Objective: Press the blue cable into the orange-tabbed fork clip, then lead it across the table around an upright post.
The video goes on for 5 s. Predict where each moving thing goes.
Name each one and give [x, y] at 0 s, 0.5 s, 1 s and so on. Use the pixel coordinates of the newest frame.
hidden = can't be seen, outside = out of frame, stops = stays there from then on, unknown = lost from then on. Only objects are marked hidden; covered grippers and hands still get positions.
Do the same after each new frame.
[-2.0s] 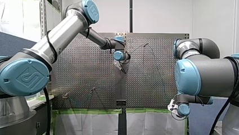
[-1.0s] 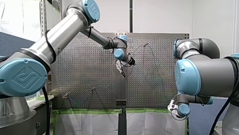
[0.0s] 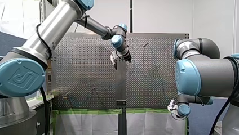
robot's left gripper: [129, 60] [133, 42] [141, 31] [143, 41] [142, 42] [140, 41] [136, 41] [135, 41] [135, 41] [135, 32] [132, 30]

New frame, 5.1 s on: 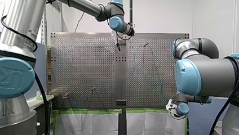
robot's left gripper: [132, 32] [128, 39] [118, 48] [111, 55] [108, 60] [105, 66] [101, 70] [99, 72] stops

